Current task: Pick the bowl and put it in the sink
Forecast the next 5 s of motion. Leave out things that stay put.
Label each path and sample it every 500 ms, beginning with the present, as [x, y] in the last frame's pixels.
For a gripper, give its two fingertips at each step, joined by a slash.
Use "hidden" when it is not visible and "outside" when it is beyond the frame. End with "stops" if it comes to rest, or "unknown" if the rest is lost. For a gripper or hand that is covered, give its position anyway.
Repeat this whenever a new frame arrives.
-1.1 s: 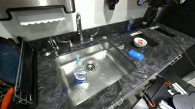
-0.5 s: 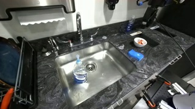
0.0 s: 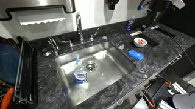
gripper: [145, 28]/[142, 31] [146, 33]/[143, 36] [140, 37]/[138, 41] [140, 37]/[138, 41] [140, 41]/[138, 45] [141, 44]/[137, 48] [143, 40]/[139, 45] [145, 40]/[141, 44] [144, 41]/[139, 45] [141, 43]/[136, 46] [138, 45]/[136, 47]

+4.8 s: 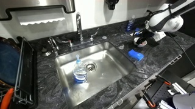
white bowl with food: [140, 42] [140, 42] [138, 43] [132, 47] [122, 51] [121, 53] [120, 55] [117, 60] [115, 61] [113, 64] [112, 66]
gripper: [139, 45]/[136, 46] [137, 45]/[136, 45] [135, 43]/[135, 44] [129, 51]/[129, 51] [119, 54]/[119, 54] [117, 57]/[116, 57] [117, 59]/[116, 60] [114, 64]/[114, 65] [111, 64]/[111, 65] [110, 68]/[109, 69] [110, 69]/[110, 70]

